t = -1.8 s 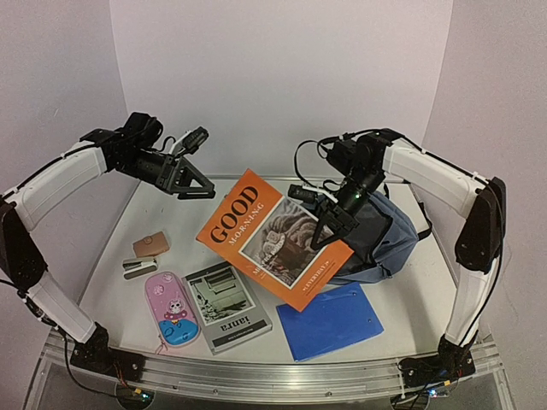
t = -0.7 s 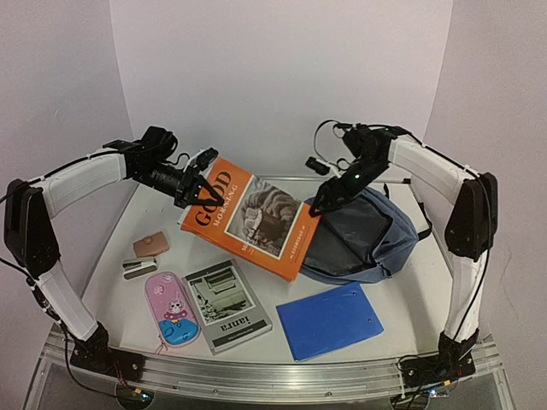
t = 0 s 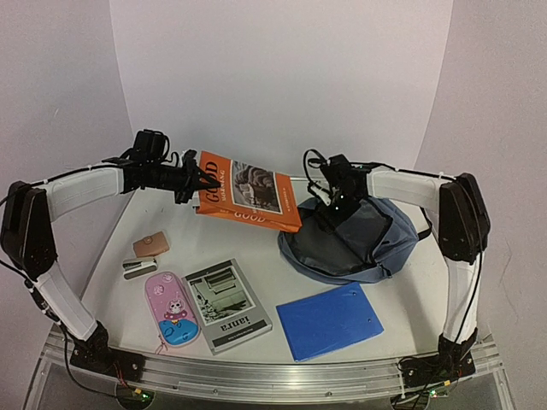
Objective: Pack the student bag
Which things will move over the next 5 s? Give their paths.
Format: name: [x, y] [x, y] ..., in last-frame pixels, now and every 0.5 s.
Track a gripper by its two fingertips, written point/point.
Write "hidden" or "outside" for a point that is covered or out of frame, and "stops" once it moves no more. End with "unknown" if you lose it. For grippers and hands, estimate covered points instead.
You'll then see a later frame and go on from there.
orange Good Morning book: [248, 192] [243, 193] [252, 205] [268, 203] [284, 200] [299, 201] [303, 211] [305, 216] [311, 218] stops
blue-grey backpack: [349, 235] [348, 235] [336, 222] [320, 220] [305, 218] [300, 219] [295, 222] [303, 220] [308, 224] [314, 225] [317, 226]
robot's left gripper: [220, 185]/[220, 184] [213, 189]/[213, 188] [221, 199]/[222, 197] [237, 208]/[237, 207] [258, 192]/[259, 191] [280, 197]/[282, 194] [274, 210]/[283, 198] [259, 221]/[271, 207] [278, 209]/[281, 205] [259, 193]/[277, 175] [208, 218]/[232, 204]
robot's right gripper: [315, 232]/[332, 218] [332, 236]/[333, 234] [326, 203]/[326, 203] [315, 199]/[315, 199] [306, 191]/[306, 191] [294, 188]/[294, 188] [301, 191]/[301, 191] [307, 191]/[307, 191] [304, 200]/[304, 200] [310, 205]/[312, 204] [307, 207]/[325, 194]

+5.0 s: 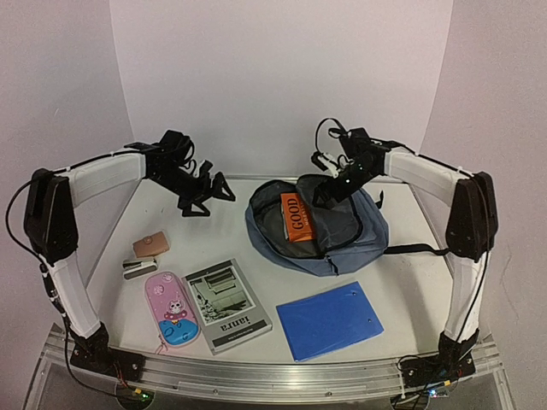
grey ianra book: [227, 305] [227, 305] [227, 305] [220, 290] [221, 285] [221, 281] [230, 262] [252, 235] [251, 238] [235, 256] [230, 265]
robot's left gripper: [210, 213]/[235, 198] [189, 268]/[216, 255] [190, 274]/[216, 260] [199, 271]/[220, 258] [187, 251]/[211, 234] [184, 262]/[203, 250] [198, 256]/[204, 253] [223, 187]/[228, 184] [241, 190]/[259, 178] [194, 229]/[218, 211] [182, 250]/[208, 236]
robot's right gripper: [307, 207]/[325, 195] [284, 277]/[291, 251] [260, 343]/[261, 311] [260, 319]/[269, 293] [267, 289]/[282, 271] [254, 298]/[269, 296] [262, 290]/[274, 290] [271, 253]/[283, 249] [283, 248]/[299, 245] [266, 237]/[281, 234] [260, 284]/[275, 277]

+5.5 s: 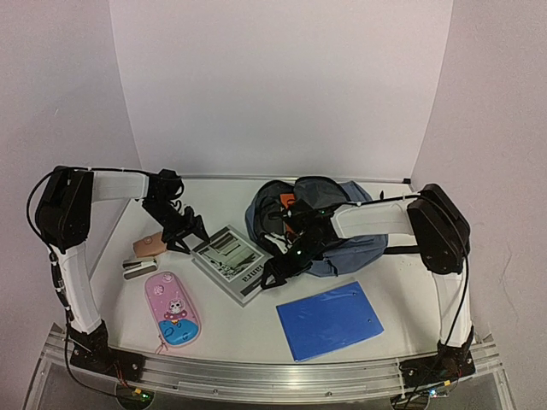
grey ianra book: [233, 265] [237, 262] [238, 255] [236, 241] [234, 234] [252, 223] [253, 208] [272, 144] [274, 112] [270, 119] [255, 141]
robot's left gripper: [191, 251]/[209, 241] [197, 247]/[203, 242] [200, 235]/[200, 235] [191, 206]/[191, 206] [201, 196]/[201, 196] [223, 174]/[223, 174] [209, 158]/[217, 151] [182, 147]/[199, 124] [229, 146]/[237, 118] [240, 129]/[240, 115] [211, 148]/[212, 139]
robot's right gripper: [260, 292]/[276, 284] [262, 291]/[278, 284] [264, 291]/[280, 283] [274, 238]/[284, 232] [294, 255]/[301, 247] [269, 203]/[272, 199] [266, 189]/[265, 192] [291, 118]/[293, 125] [290, 105]/[291, 114] [287, 114]/[287, 124] [295, 149]/[311, 161]

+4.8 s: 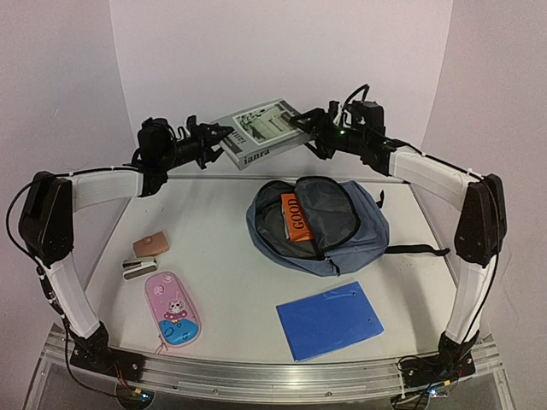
orange Good Morning book: [314, 215] [314, 215] [314, 215] [311, 215] [304, 217] [293, 221] [287, 224] [287, 224] [290, 221] [298, 217] [299, 216]
grey ianra book: [262, 133] [243, 157] [233, 176] [243, 196] [263, 208] [286, 205] [288, 210] [280, 214] [298, 208] [303, 203] [303, 202]
blue-grey backpack: [317, 226] [317, 226] [318, 226] [314, 223] [304, 221] [294, 222] [287, 223] [286, 224] [291, 221] [302, 221] [303, 221]
robot's left gripper: [231, 136]/[231, 127] [200, 161]/[203, 152] [199, 172]/[202, 163] [205, 192]/[208, 184] [236, 204]/[240, 197] [261, 198]/[264, 191] [255, 213]/[266, 198] [240, 221]/[253, 206] [263, 209]/[271, 198] [208, 210]/[231, 189] [145, 294]/[174, 270]
robot's right gripper: [286, 125]/[295, 143] [300, 187]/[320, 184] [294, 225]/[311, 217] [303, 212]/[303, 212] [293, 202]/[293, 202] [283, 199]/[283, 199] [281, 198]/[281, 198] [281, 198]/[281, 198] [286, 197]/[286, 197] [291, 204]/[299, 202] [286, 204]/[308, 200]

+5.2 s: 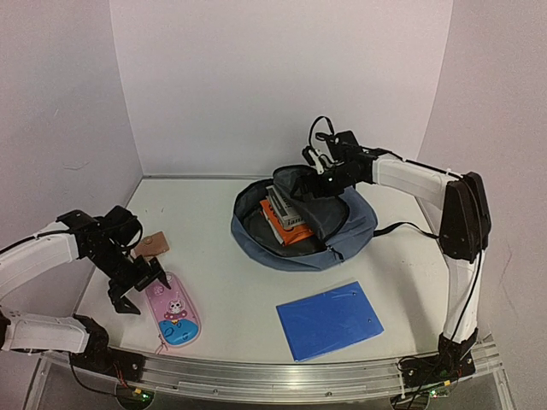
pink pencil case: [173, 309] [179, 305] [221, 266] [226, 263] [228, 255] [243, 191] [266, 210] [273, 215] [269, 219] [268, 222] [266, 222]
robot's left gripper: [140, 311]/[169, 287] [163, 313]/[190, 291] [204, 273]/[215, 262] [208, 267]/[224, 254] [218, 248]/[220, 247] [231, 182]/[233, 180] [254, 202]/[256, 200] [261, 205]/[264, 204] [250, 216]/[263, 208] [241, 219]/[252, 213] [233, 227]/[242, 220]
robot's right gripper: [286, 199]/[308, 195] [287, 200]/[306, 197] [267, 228]/[281, 220] [267, 231]/[281, 223] [268, 232]/[283, 223] [286, 200]/[304, 194] [298, 197]/[317, 193] [298, 198]/[317, 195] [291, 204]/[309, 201] [267, 213]/[285, 212] [261, 222]/[281, 220]

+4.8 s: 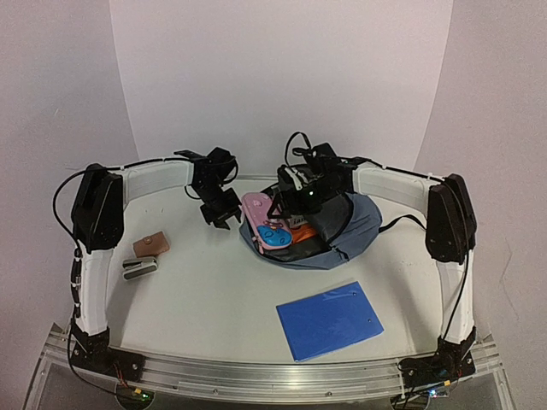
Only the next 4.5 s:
pink pencil case: [266, 222] [267, 222] [266, 222] [266, 223] [264, 218] [260, 192] [261, 185] [259, 184] [258, 185] [250, 211]
robot's left gripper: [230, 227]/[239, 221] [243, 221]/[253, 212] [232, 185]/[248, 170] [242, 207]/[256, 196] [242, 195]/[250, 189] [229, 177]/[235, 168] [230, 177]/[234, 167] [229, 176]/[237, 157] [233, 185]/[241, 168] [230, 201]/[231, 197]
robot's right gripper: [264, 220]/[283, 218] [263, 226]/[281, 223] [268, 240]/[286, 236] [270, 242]/[286, 238] [269, 241]/[288, 236] [260, 210]/[281, 197] [256, 203]/[272, 181] [267, 195]/[267, 193] [266, 197]/[267, 194] [274, 220]/[285, 193]

